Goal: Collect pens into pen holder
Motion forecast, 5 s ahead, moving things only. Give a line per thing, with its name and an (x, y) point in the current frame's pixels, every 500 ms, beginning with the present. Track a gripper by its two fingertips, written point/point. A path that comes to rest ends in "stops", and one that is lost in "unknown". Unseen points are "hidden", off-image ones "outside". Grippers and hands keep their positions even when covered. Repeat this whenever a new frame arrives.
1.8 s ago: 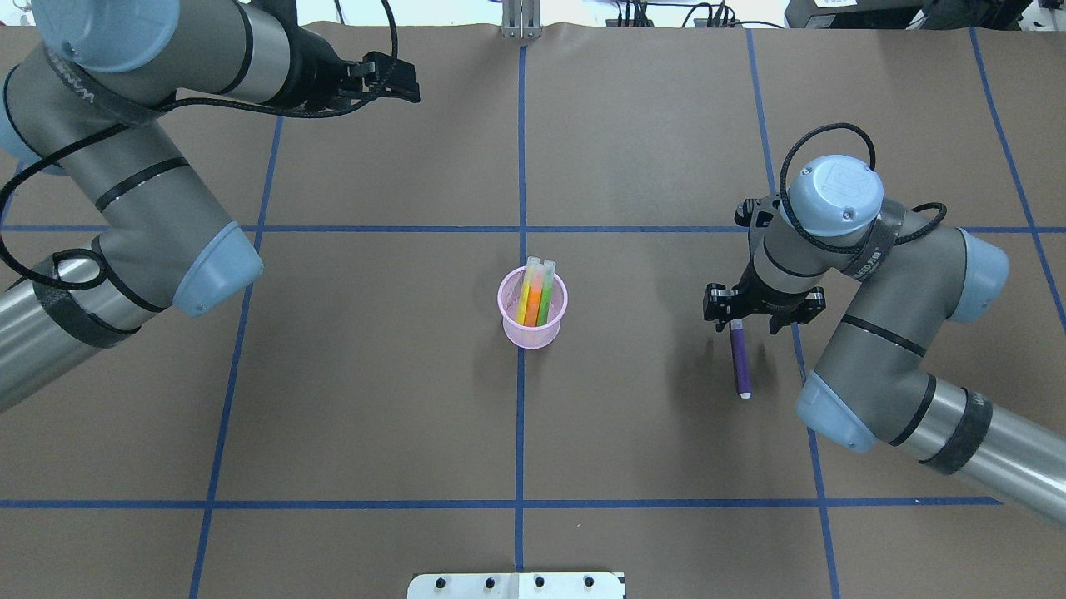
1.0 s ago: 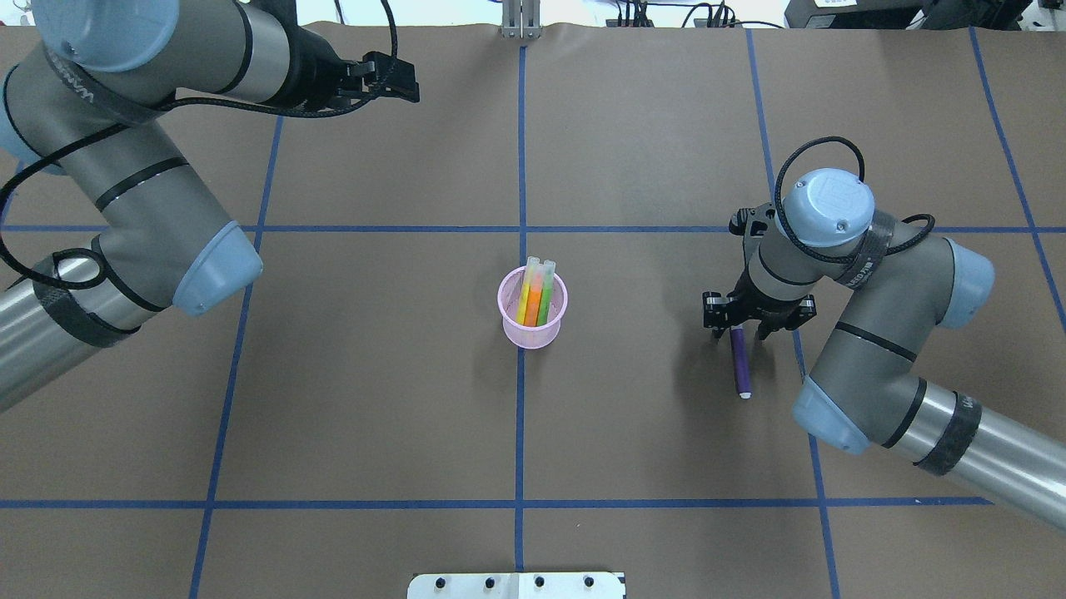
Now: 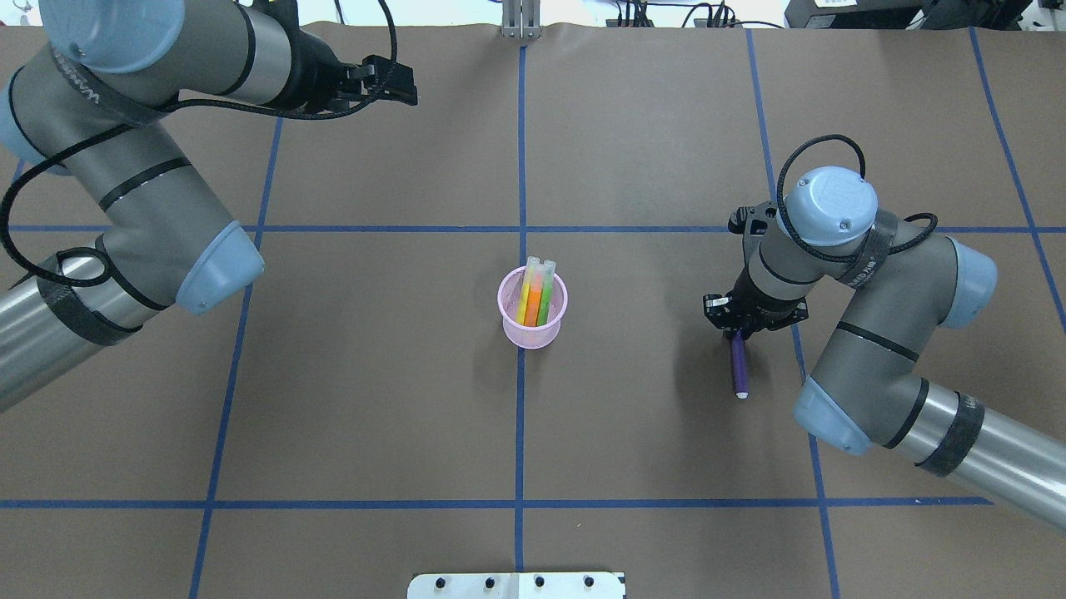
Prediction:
purple pen: (738, 349) (731, 345) (700, 289) (667, 224) (622, 189) (556, 213) (529, 239) (525, 268) (525, 289) stops
robot's left gripper: (350, 107)/(412, 99) (349, 106)/(410, 98) (329, 92)/(388, 87) (291, 80)/(350, 80) (265, 83)/(323, 85) (248, 90)/(307, 93) (245, 93)/(303, 96) (245, 93)/(303, 97) (244, 95)/(302, 99) (238, 92)/(296, 98) (172, 84)/(230, 85)
robot's right gripper: (725, 336)/(744, 337) (722, 331)/(733, 332) (715, 271)/(727, 272) (680, 181)/(691, 181) (598, 169)/(608, 168) (535, 188)/(546, 186) (521, 215)/(532, 212) (517, 249)/(527, 245) (509, 257)/(525, 250) (489, 257)/(547, 233) (581, 210)/(645, 196)

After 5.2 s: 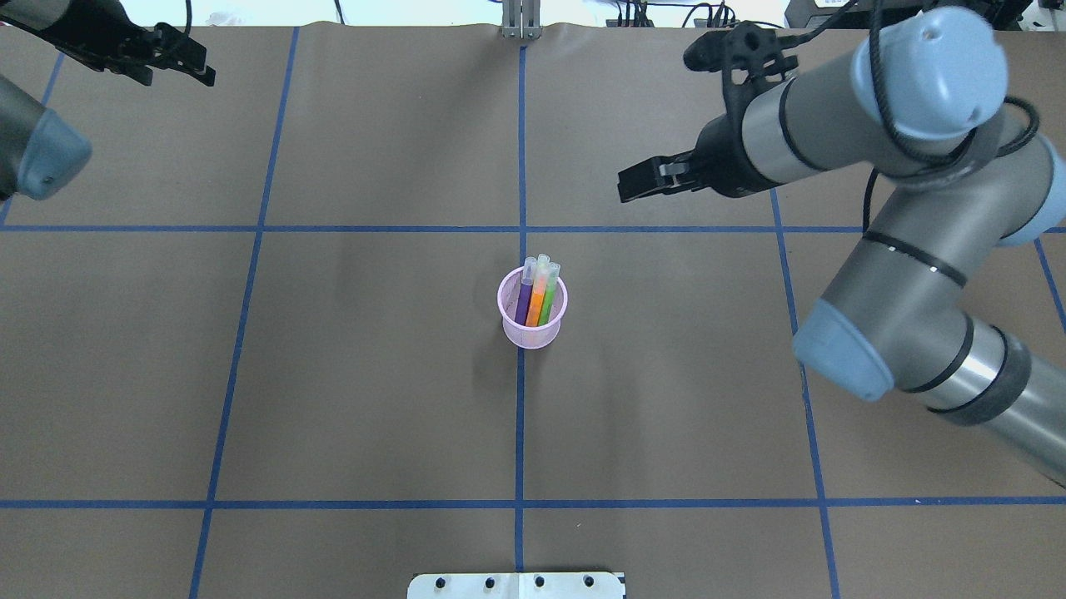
robot's left gripper: (119, 78)/(180, 83) outside/(31, 128) outside outside outside outside outside stops
robot's right gripper: (658, 185)/(724, 180) (781, 172)/(851, 180) (943, 142)/(1013, 143) (1039, 173)/outside outside outside outside outside outside outside outside

